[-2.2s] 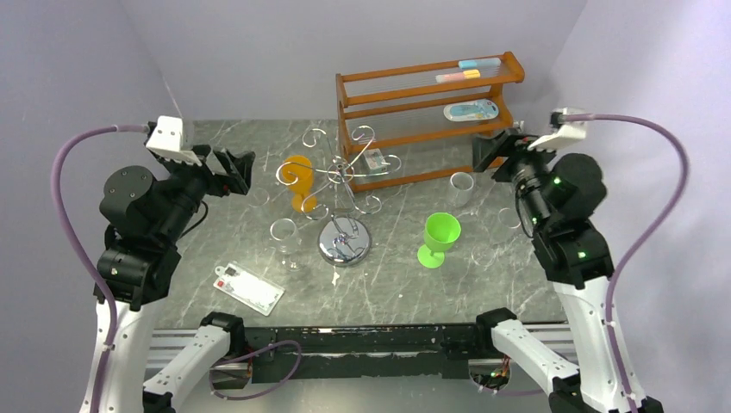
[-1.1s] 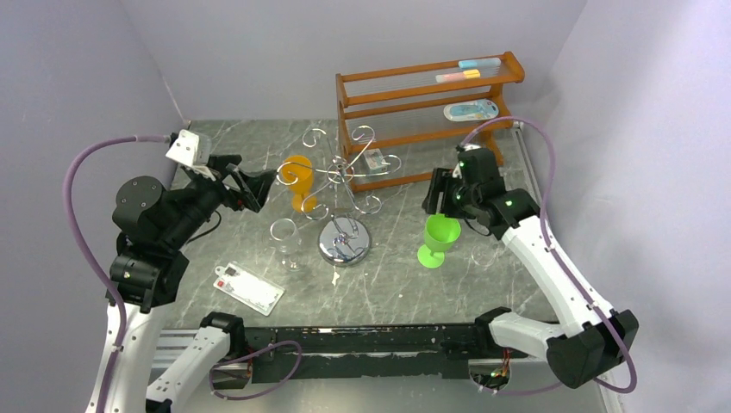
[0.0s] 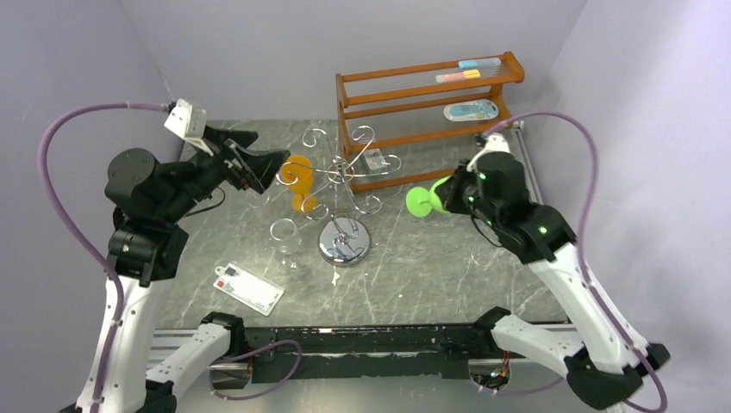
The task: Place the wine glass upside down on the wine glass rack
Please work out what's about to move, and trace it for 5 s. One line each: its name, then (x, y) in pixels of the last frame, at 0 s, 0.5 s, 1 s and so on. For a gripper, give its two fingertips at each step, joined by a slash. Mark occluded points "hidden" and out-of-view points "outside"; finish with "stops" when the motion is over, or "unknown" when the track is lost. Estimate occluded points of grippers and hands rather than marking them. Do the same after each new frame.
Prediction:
green wine glass: (439, 196) (472, 169) (454, 144) (436, 131) (422, 128) (418, 131) (415, 126) (415, 144) (424, 171) (436, 167) (435, 151)
robot's left gripper: (258, 133)/(288, 149) (287, 118)/(307, 132) (359, 135)/(373, 151) (382, 131)/(389, 132) (401, 118)/(404, 119) (394, 106)/(395, 106) (394, 99)/(395, 99) (429, 141)/(430, 143) (436, 167)/(437, 169) (429, 164)/(440, 199) (388, 145)/(418, 177)
robot's right gripper: (438, 189)/(438, 189) (478, 170)/(478, 170) (470, 155)/(471, 155) (451, 140)/(451, 140) (445, 143)/(445, 143) (440, 150)/(440, 150) (446, 158)/(454, 147) (468, 144)/(485, 136) (438, 158)/(443, 157) (447, 156)/(447, 156) (446, 134)/(446, 134)

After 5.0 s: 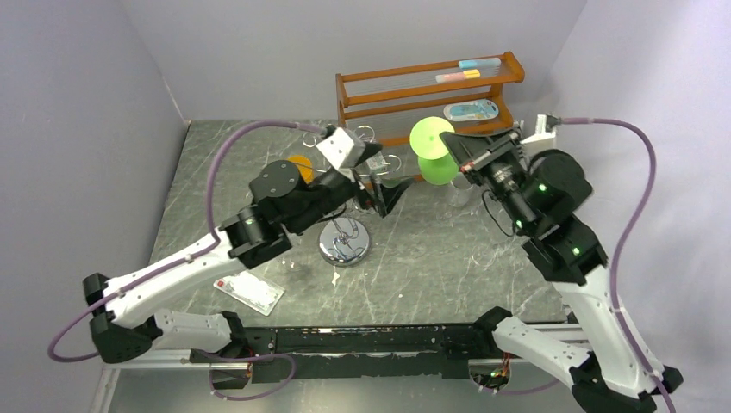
green wine glass: (435, 151) (400, 140) (373, 138) (362, 145) (371, 144) (382, 146) (391, 150) (384, 159) (378, 163) stops
robot's left gripper: (384, 146)/(414, 177) (306, 144)/(343, 162) (291, 165)/(325, 178) (303, 171)/(339, 182) (306, 174)/(343, 184) (300, 176)/(338, 186) (293, 176)/(331, 187) (286, 177)/(325, 188) (274, 182)/(312, 195) (283, 193)/(316, 212) (278, 200)/(309, 219)
robot's right gripper: (443, 134)/(443, 134) (400, 114)/(400, 114) (365, 115)/(365, 115) (358, 121)/(358, 121) (365, 118)/(365, 118) (375, 129)/(375, 129) (390, 125)/(390, 125) (383, 122)/(393, 129) (416, 122)/(437, 135) (445, 178)/(457, 182) (450, 177)/(460, 180)

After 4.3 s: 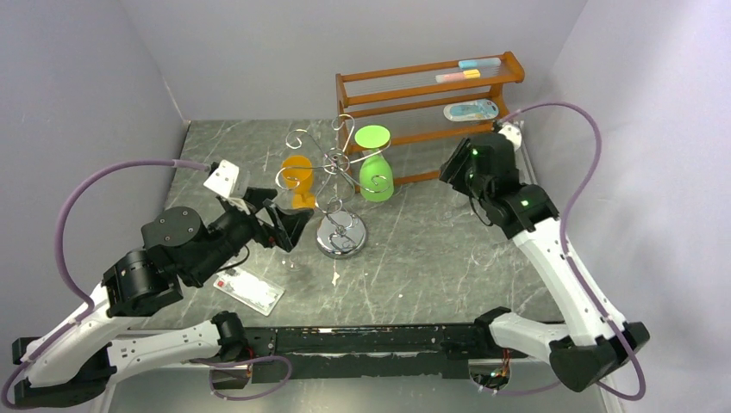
clear wine glass: (459, 196) (459, 196) (459, 196) (462, 190) (480, 150) (505, 132) (502, 140) (475, 148) (450, 147) (424, 168) (413, 190)
robot's left gripper: (278, 190)/(313, 208) (281, 199)/(312, 218) (279, 201)/(310, 220) (283, 200)/(312, 220) (346, 167)/(371, 185) (423, 148)/(439, 147) (457, 131)/(465, 122) (471, 128)/(472, 125) (462, 125)/(463, 125) (434, 149)/(436, 151) (428, 187)/(429, 189)
robot's right gripper: (444, 167)/(462, 175) (450, 175)/(462, 179) (448, 180)/(454, 182) (450, 177)/(451, 177) (484, 143)/(484, 143) (526, 148)/(527, 148) (528, 166)/(528, 166) (504, 172)/(504, 172) (496, 179)/(505, 168) (475, 170)/(487, 159) (440, 176)/(438, 179)

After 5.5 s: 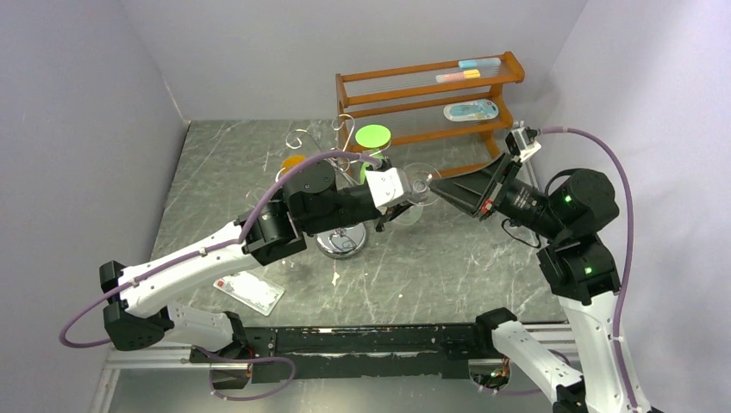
clear wine glass: (412, 195) (408, 203) (409, 210) (383, 219) (317, 225) (274, 222) (286, 216) (293, 208) (299, 202) stops
robot's left gripper: (426, 194)/(427, 197) (417, 198)/(421, 211) (418, 207)/(419, 209) (403, 225)/(404, 227) (322, 215)/(323, 217) (290, 215)/(292, 216) (303, 198)/(305, 199) (301, 192)/(303, 192) (307, 184)/(308, 185) (296, 182)/(298, 183) (292, 180)/(294, 181)
robot's right gripper: (430, 182)/(430, 182) (429, 187)/(429, 188) (433, 192)/(433, 192) (441, 178)/(434, 196) (450, 168)/(455, 186) (453, 168)/(462, 184) stops

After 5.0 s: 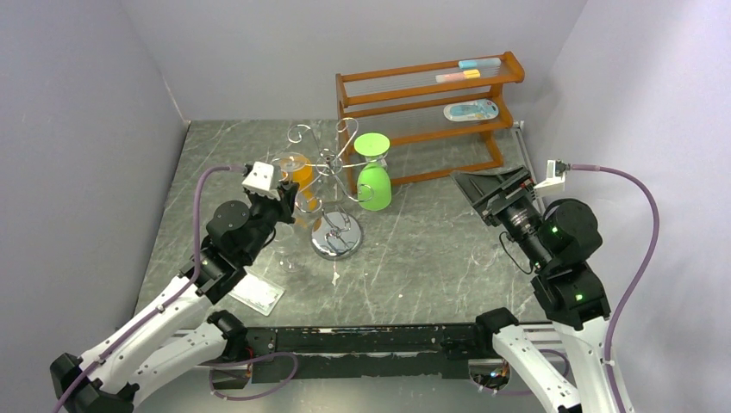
clear wine glass: (296, 200) (286, 194) (287, 196) (286, 197) (283, 193) stops
robot's left gripper: (293, 180)/(294, 181) (284, 178)/(286, 178) (289, 178)/(291, 178) (290, 179)/(292, 180) (287, 172)/(288, 173) (284, 168)/(286, 169) (274, 171)/(276, 172) (280, 176)/(285, 177) (274, 181)/(287, 184) (273, 183)/(287, 185) (266, 191)/(285, 194)

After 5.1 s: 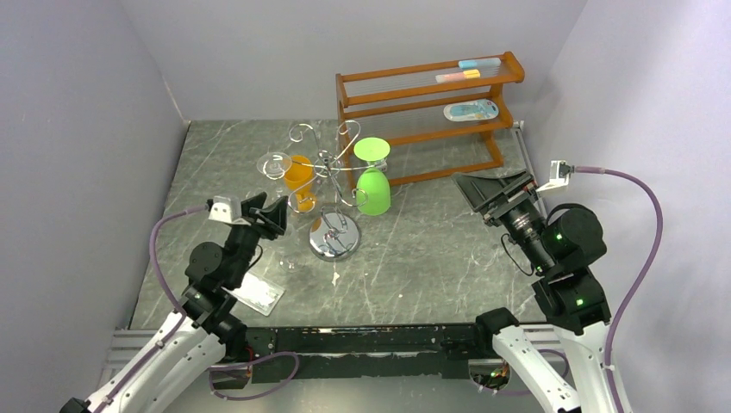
clear wine glass: (287, 242) (287, 242) (287, 242) (287, 242) (287, 242) (287, 242) (287, 242) (287, 243) (286, 250) (280, 260) (278, 264)
robot's left gripper: (264, 192)/(285, 194) (260, 195)/(282, 196) (251, 209)/(264, 206) (257, 230)/(273, 224) (260, 237)/(274, 231) (259, 239)/(273, 232) (260, 239)/(274, 231) (265, 233)/(272, 229) (261, 236)/(262, 235) (265, 240)/(266, 240) (266, 246)/(267, 246)
robot's right gripper: (455, 172)/(465, 182) (452, 171)/(463, 179) (434, 154)/(450, 155) (363, 148)/(380, 138) (272, 160)/(292, 145) (253, 168)/(271, 154) (253, 184)/(268, 169) (254, 184)/(269, 170) stops

